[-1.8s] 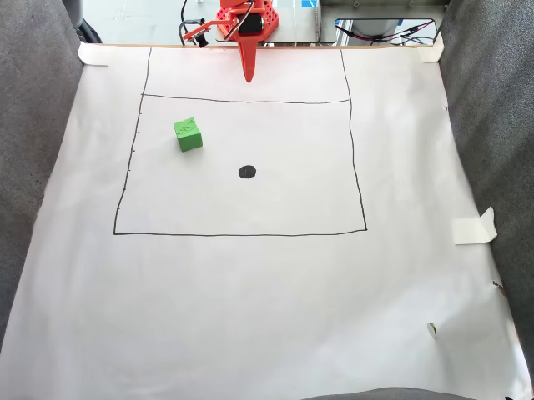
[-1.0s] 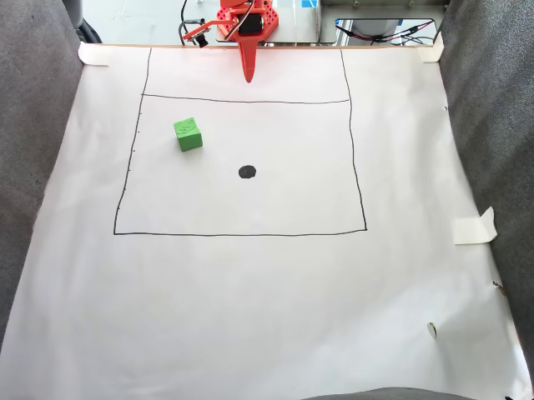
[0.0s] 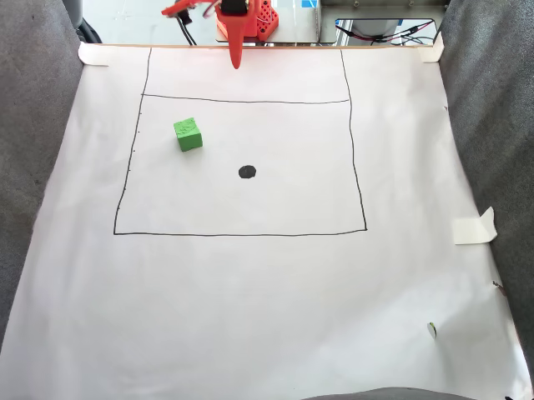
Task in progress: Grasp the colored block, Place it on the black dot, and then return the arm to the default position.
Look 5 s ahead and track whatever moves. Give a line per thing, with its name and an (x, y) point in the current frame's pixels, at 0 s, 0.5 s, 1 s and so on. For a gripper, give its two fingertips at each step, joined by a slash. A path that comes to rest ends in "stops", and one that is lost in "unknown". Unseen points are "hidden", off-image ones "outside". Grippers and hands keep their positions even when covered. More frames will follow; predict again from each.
gripper: (237, 70)/(237, 70) (204, 79)/(203, 79) (185, 91)/(184, 91) (179, 105)/(178, 106) (192, 117)/(190, 118) (196, 120)/(190, 123) (194, 108)/(183, 112) (192, 111)/(172, 118) (195, 112)/(176, 120) (198, 115)/(170, 128) (199, 116)/(169, 130)

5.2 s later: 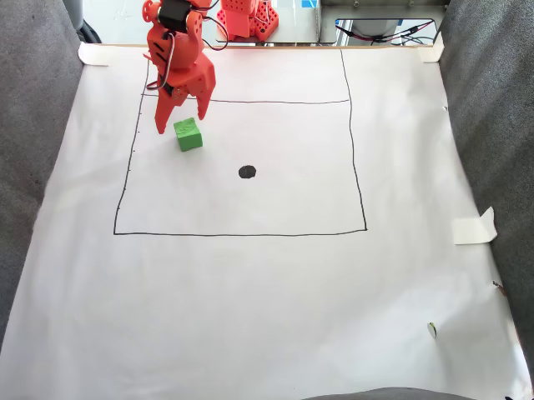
green block: (188, 134) (188, 134) (193, 133) (189, 130) (201, 132) (240, 141) (249, 137) (247, 146) (245, 156) (243, 165) (243, 166)
gripper: (200, 118)/(170, 132) (201, 121)/(176, 133) (199, 121)/(190, 125) (193, 122)/(185, 125) (200, 124)/(193, 128) (236, 134)/(233, 139) (245, 128)/(242, 135) (248, 152)/(245, 159) (248, 152)/(245, 159) (239, 155)/(236, 162) (241, 158)/(238, 165)

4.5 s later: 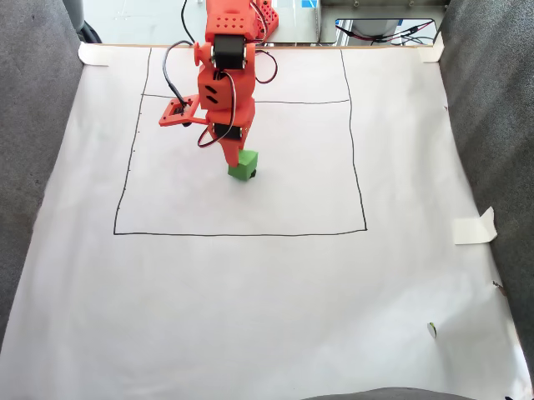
gripper: (239, 155)/(236, 162) (241, 158)/(238, 165) (242, 159)/(239, 166) (242, 154)/(232, 185) (245, 103)/(235, 129) (237, 77)/(234, 79) (239, 72)/(237, 71) (236, 86)/(236, 86) (240, 85)/(240, 85) (240, 78)/(240, 78) (240, 78)/(240, 78)

